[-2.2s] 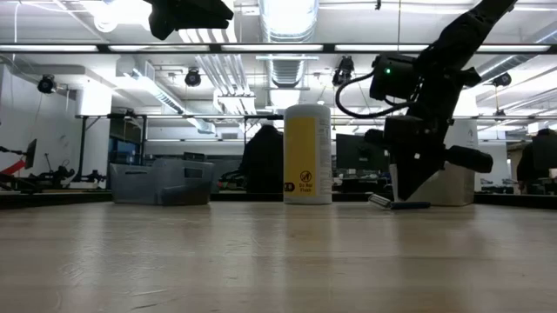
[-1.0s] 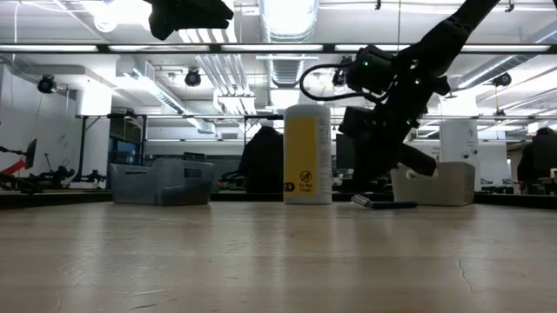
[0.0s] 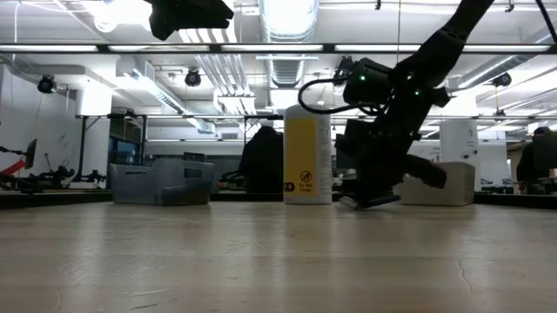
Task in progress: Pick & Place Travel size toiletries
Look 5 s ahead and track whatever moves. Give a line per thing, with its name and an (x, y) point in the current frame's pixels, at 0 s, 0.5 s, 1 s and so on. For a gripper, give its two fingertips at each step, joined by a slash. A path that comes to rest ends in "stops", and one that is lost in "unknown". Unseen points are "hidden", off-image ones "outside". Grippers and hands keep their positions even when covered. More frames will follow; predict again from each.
black-handled razor: (369, 202) (309, 204) (253, 207) (238, 208) stops
robot's left gripper: (225, 20)/(229, 11) (225, 20)/(229, 10) (225, 20)/(229, 10) (223, 13)/(226, 2) (225, 14)/(229, 1) (229, 27)/(233, 16) (231, 31)/(235, 20) (234, 71)/(236, 62) (230, 142)/(232, 140) (228, 182)/(227, 185) (228, 205)/(226, 208)
robot's right gripper: (361, 207)/(361, 207) (313, 206)/(313, 206) (231, 194)/(231, 194) (260, 112)/(260, 112) (359, 60)/(358, 60) (419, 43)/(419, 43) (428, 61)/(428, 61) (433, 72)/(433, 72) (433, 76)/(433, 76) stops

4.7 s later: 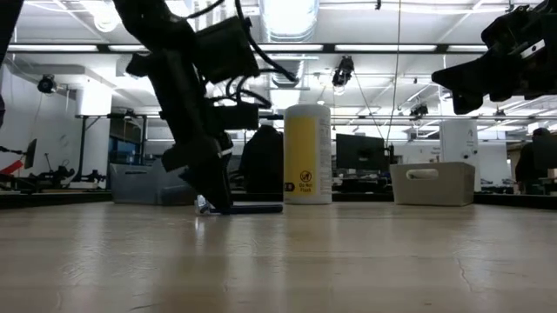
black-handled razor: (238, 208) (238, 208) (235, 157) (233, 105) (230, 58) hidden hidden hidden hidden hidden hidden
robot's left gripper: (226, 198)/(225, 202) (227, 206)/(226, 209) (226, 201)/(225, 202) (233, 130)/(232, 130) (226, 55)/(226, 53) (217, 28)/(216, 25) outside outside outside outside outside

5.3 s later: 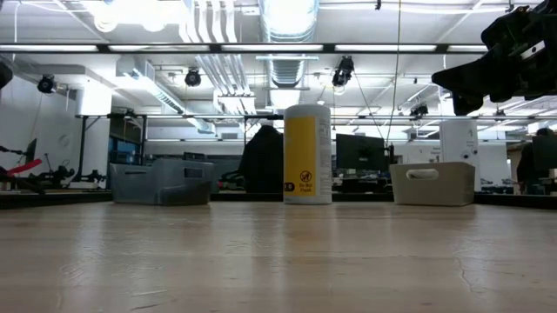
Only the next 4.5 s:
robot's left gripper: outside outside outside outside outside outside outside outside (134, 26)/(122, 15) (133, 46)/(123, 37)

